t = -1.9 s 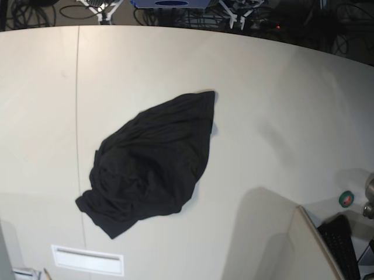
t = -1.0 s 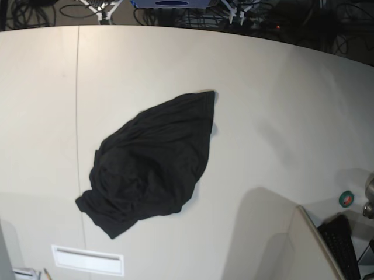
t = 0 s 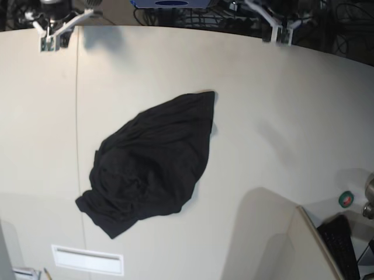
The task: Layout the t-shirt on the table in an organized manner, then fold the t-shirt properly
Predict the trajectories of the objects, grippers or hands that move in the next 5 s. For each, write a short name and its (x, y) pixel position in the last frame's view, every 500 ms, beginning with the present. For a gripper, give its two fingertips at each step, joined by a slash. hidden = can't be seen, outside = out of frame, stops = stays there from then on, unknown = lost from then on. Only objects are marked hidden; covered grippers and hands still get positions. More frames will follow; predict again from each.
black t-shirt: (150, 164) (150, 164) (150, 164) (162, 162) (182, 154) (199, 143) (202, 141) (202, 135) (160, 158) (137, 201) (136, 195)
robot's left gripper: (262, 40)/(262, 40) (246, 100)/(245, 100) (239, 104)/(214, 106) (212, 106)/(211, 106) (297, 114)/(297, 114) (308, 98)/(308, 98) (306, 98)/(306, 98) (314, 101)/(313, 101) (315, 180)/(315, 180) outside (270, 163)/(270, 163)
robot's right gripper: (65, 49)/(65, 49) (89, 101)/(89, 101) (108, 129)/(80, 118) (87, 126)/(65, 114) (110, 142)/(88, 134) (99, 167)/(79, 154) (105, 173)/(91, 165) (86, 146)/(86, 146) (26, 190)/(26, 190) outside outside

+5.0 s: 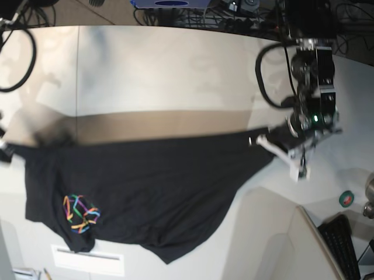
black t-shirt: (137, 190) (140, 158) (150, 125) (115, 144) (106, 151) (105, 152) stops
robot's left gripper: (270, 155)/(270, 155) (267, 104)/(267, 104) (314, 88)/(314, 88) (310, 208)/(310, 208) (269, 242)/(254, 247) (205, 169)/(178, 158) (144, 147)/(128, 123) (110, 127)/(100, 101) (120, 123)/(109, 99) (110, 118)/(109, 115) (104, 158)/(103, 157)
robot's right gripper: outside (18, 99)/(17, 99) outside outside (10, 266)/outside (25, 201)/(7, 195) (9, 181)/outside outside outside outside outside

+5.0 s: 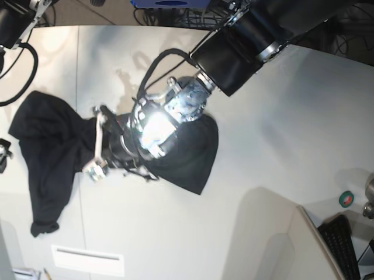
black t-shirt: (106, 153) (112, 168) (107, 171) (107, 171) (107, 171) (107, 171) (107, 171) (108, 171) (106, 166) stops
robot's left gripper: (102, 152)/(101, 151) (137, 244)/(136, 244) (197, 269)/(173, 260) (207, 196)/(184, 192) (199, 141)/(176, 136) (213, 142)/(190, 140) (213, 153)/(193, 159) (207, 156)/(207, 156) (188, 192)/(187, 192) (200, 214)/(199, 215) (233, 206)/(199, 218)
robot's right gripper: outside outside (7, 165)/outside (22, 134)/(9, 123) (22, 123)/(10, 110) (44, 123)/(31, 113) (39, 115)/(38, 115) (39, 110)/(38, 109) (32, 100)/(32, 100) (32, 101)/(31, 100) (31, 96)/(30, 95)

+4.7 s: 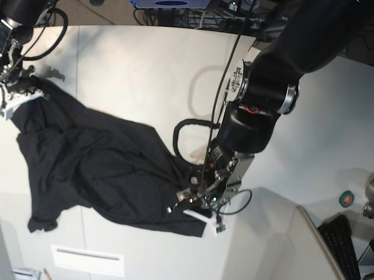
black t-shirt: (105, 167) (105, 167) (105, 167) (108, 164) (117, 161) stops
robot's left gripper: (201, 206)/(188, 211) (248, 177)/(220, 187) (229, 178)/(210, 183) (220, 168)/(219, 168) (249, 129)/(248, 130) (246, 126)/(237, 132) (265, 138)/(254, 145) (223, 143)/(223, 143) (217, 175)/(217, 175) (274, 145)/(262, 151) (271, 137)/(251, 152)
robot's right gripper: (32, 100)/(32, 99) (29, 96)/(29, 95) (30, 95)/(29, 95) (29, 96)/(29, 96) (20, 109)/(19, 108) (19, 112)/(18, 111) (19, 110)/(18, 110) (20, 109)/(19, 108) stops

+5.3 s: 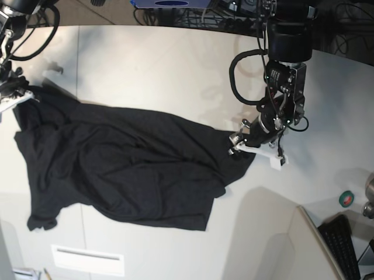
black t-shirt: (118, 162) (127, 145) (131, 142) (131, 142) (130, 142) (130, 142) (130, 141) (129, 139) (129, 138) (129, 137) (129, 135)
robot's left gripper: (247, 144)/(233, 153) (258, 117)/(257, 117) (273, 118)/(273, 118) stops
robot's right gripper: (20, 106)/(19, 106) (39, 74)/(39, 74) (52, 68)/(40, 62) (28, 88)/(27, 87) (21, 49)/(21, 49) (7, 95)/(6, 95) (17, 84)/(17, 83) (14, 47)/(14, 47) (11, 94)/(9, 92) (44, 80)/(31, 74) (33, 75)/(32, 75)

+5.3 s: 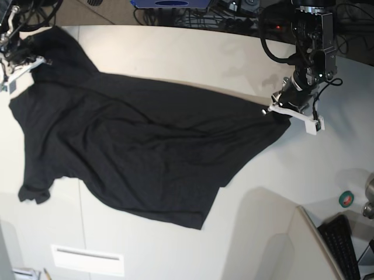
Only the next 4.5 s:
black t-shirt: (129, 133) (129, 132) (128, 131) (124, 146) (115, 201) (104, 261) (116, 229) (137, 170) (140, 151) (137, 141)
robot's left gripper: (276, 122)/(276, 122) (276, 120)/(276, 120) (276, 120)/(276, 120) (270, 174)/(270, 175) (246, 261)/(245, 261) outside (284, 226)/(284, 226) (278, 126)/(278, 126) (277, 107)/(277, 107) (278, 95)/(277, 95)
robot's right gripper: (34, 72)/(33, 71) (38, 76)/(25, 72) (32, 74)/(31, 73) (9, 127)/(8, 127) outside outside outside (28, 91)/(27, 91) (30, 62)/(29, 62) (14, 56)/(12, 56)

